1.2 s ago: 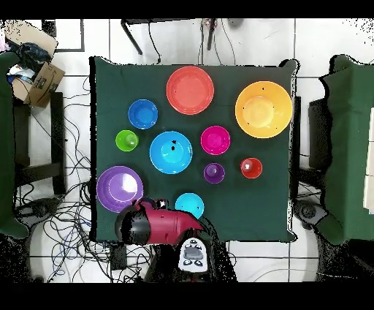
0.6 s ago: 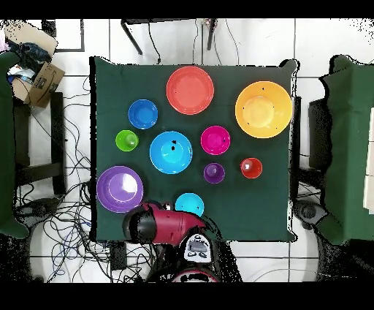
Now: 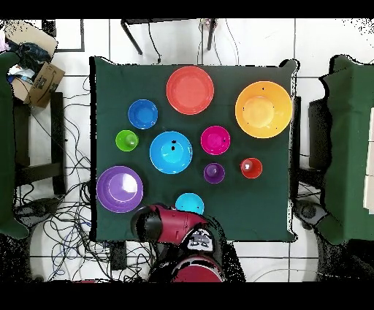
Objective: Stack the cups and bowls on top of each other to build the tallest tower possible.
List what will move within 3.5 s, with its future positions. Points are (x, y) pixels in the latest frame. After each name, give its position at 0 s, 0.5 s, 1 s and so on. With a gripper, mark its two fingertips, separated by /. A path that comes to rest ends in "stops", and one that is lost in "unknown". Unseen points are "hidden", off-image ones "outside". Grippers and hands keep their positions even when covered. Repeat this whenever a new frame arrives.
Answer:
gripper: (161, 209)/(172, 209) (163, 210)/(174, 210) (164, 208)/(175, 208) (166, 198)/(176, 198) (167, 188)/(178, 188) (168, 185)/(179, 185) (166, 185)/(177, 185) (163, 183)/(173, 183)

